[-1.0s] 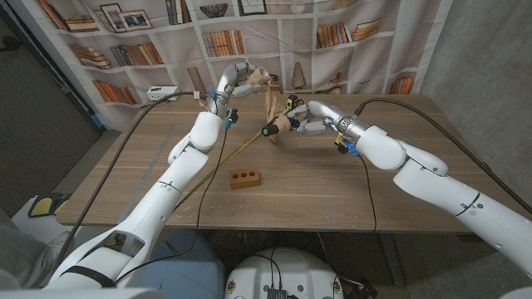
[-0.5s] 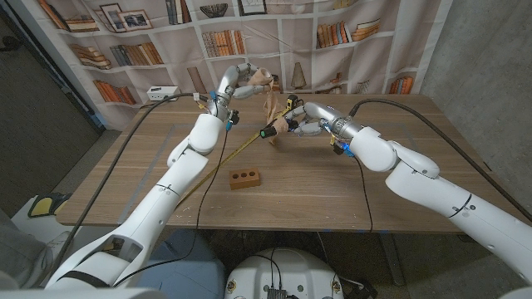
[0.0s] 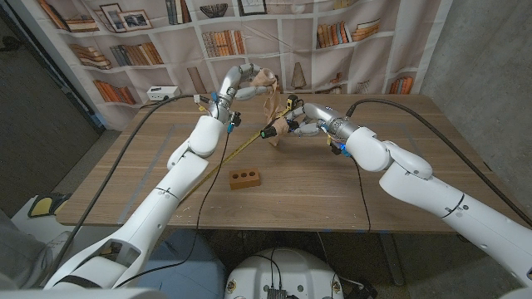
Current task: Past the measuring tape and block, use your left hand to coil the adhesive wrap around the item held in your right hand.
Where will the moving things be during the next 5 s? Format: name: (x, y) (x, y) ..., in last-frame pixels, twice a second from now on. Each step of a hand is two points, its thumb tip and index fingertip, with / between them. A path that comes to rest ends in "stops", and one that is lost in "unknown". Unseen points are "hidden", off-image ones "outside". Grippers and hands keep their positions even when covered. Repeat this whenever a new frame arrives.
beige adhesive wrap roll: (270, 94) (271, 94) (272, 95) (274, 96) (274, 98) (275, 101) (276, 101) stops
left robot hand: (269, 89)/(264, 71) (270, 90)/(266, 72) (271, 91)/(267, 72) (274, 91)/(269, 73) (275, 95)/(271, 76) (277, 97)/(273, 78) (278, 99)/(275, 79) (278, 100)/(276, 80) (278, 101)/(277, 81) (280, 103)/(279, 83) (282, 105)/(281, 84)
right robot hand: (292, 131)/(283, 120) (292, 131)/(284, 119) (291, 130)/(284, 119) (288, 130)/(282, 119) (287, 129)/(282, 117) stops

